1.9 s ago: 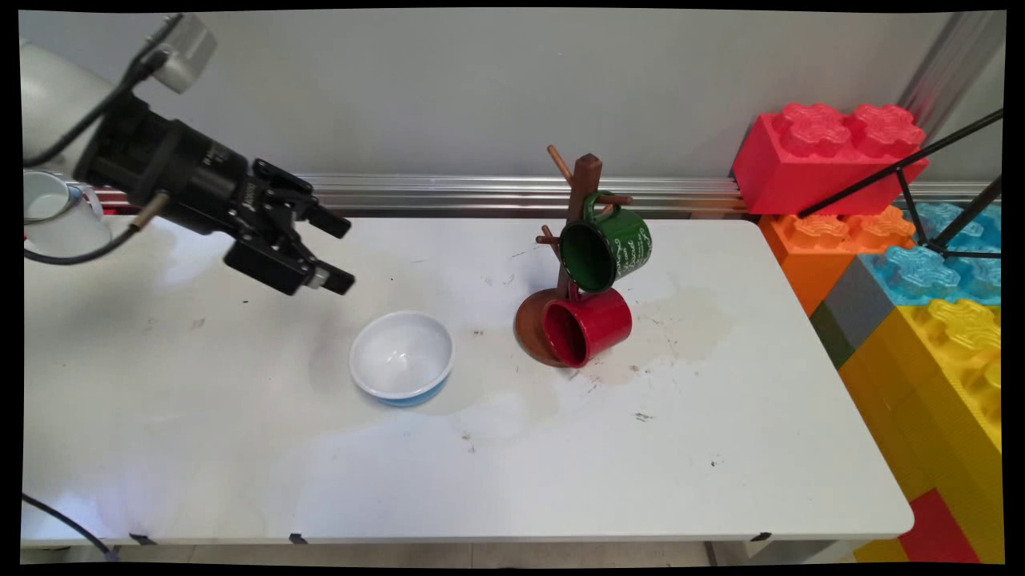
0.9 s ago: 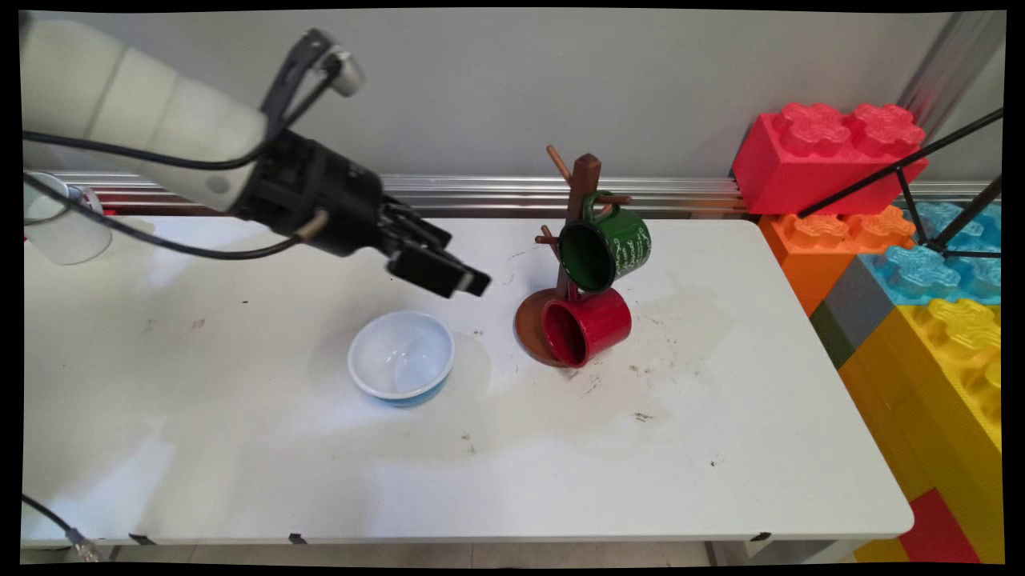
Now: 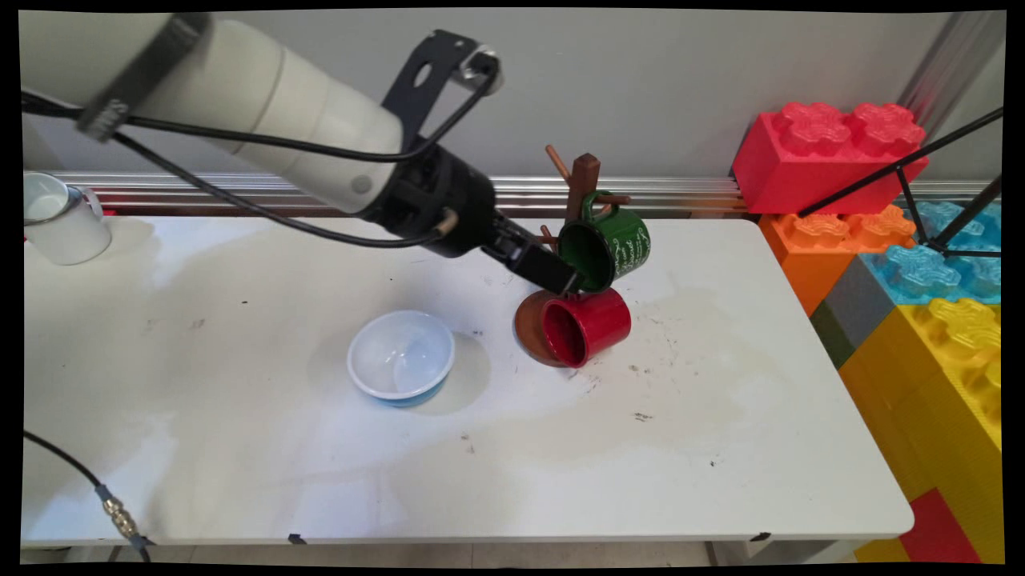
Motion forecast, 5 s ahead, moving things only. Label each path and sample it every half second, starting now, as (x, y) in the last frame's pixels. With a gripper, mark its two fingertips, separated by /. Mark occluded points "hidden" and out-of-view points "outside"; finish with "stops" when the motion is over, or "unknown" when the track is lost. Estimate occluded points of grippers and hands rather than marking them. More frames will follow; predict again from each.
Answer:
black robot gripper: (540, 250)/(577, 286) (576, 250)/(616, 282) (593, 253)/(636, 287) (604, 254)/(652, 291) (614, 252)/(666, 287) (615, 250)/(668, 283) (616, 248)/(667, 279) (622, 253)/(657, 274) (630, 261)/(637, 267) (621, 262)/(627, 269) (619, 262)/(625, 268)

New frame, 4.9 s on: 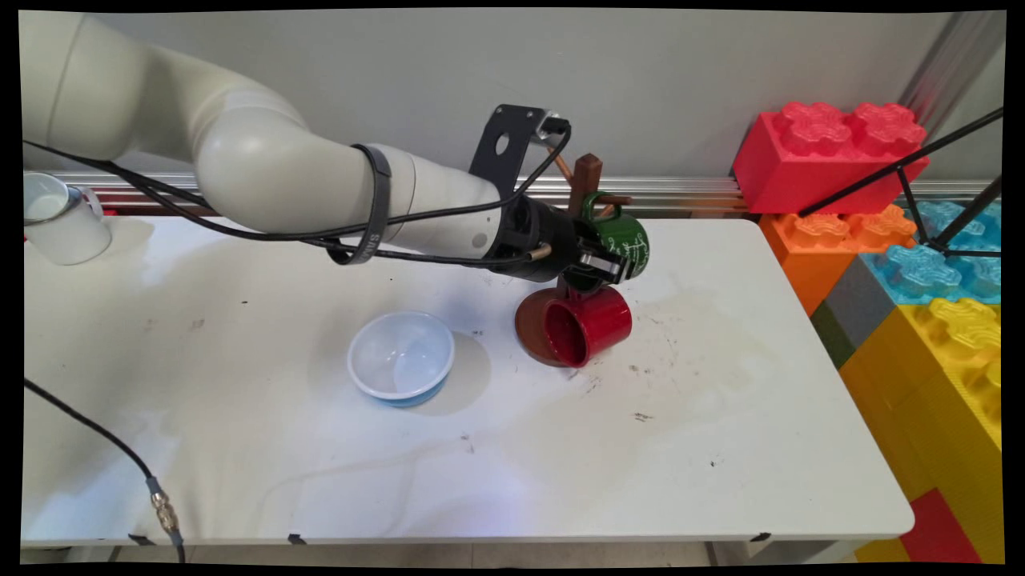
green mug with white lettering: (604, 250) (621, 252) (631, 258) (637, 265) (642, 272) (606, 277) (566, 285) (525, 312) (507, 337) (494, 362) (481, 387)
black robot gripper: (618, 262)/(625, 269) (636, 265)/(644, 272) (649, 272)/(657, 279) (656, 280)/(665, 288) (663, 288)/(673, 296) (624, 297)/(630, 305) (580, 312)/(581, 320) (522, 337)/(520, 345) (500, 362)/(496, 370) (485, 387)/(482, 395) (471, 411)/(468, 419)

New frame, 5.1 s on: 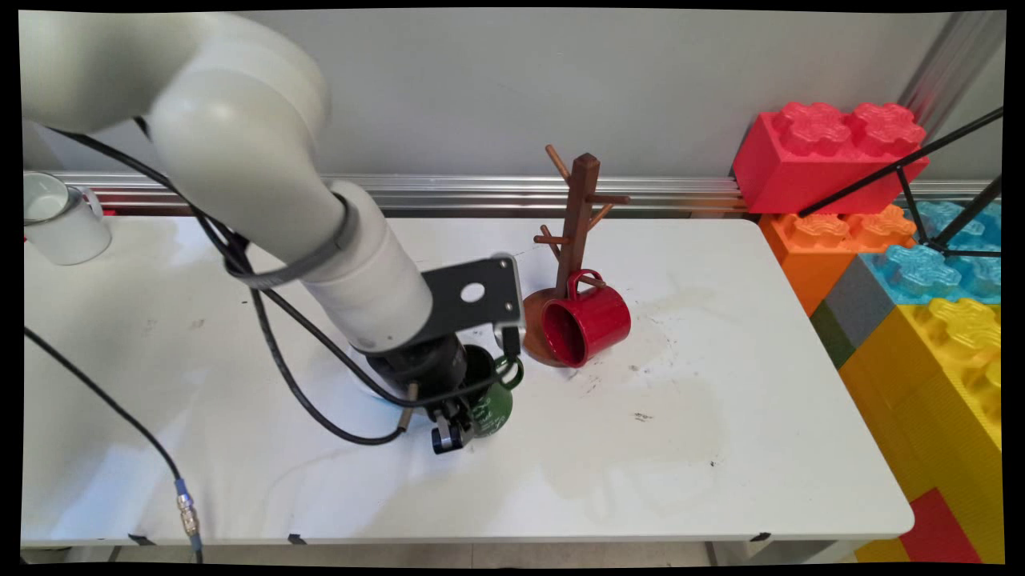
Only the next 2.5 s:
green mug with white lettering: (479, 390) (482, 403) (483, 411) stops
black robot gripper: (469, 414)/(466, 422) (473, 427)/(470, 435) (475, 433)/(472, 441) (474, 437)/(471, 445) stops

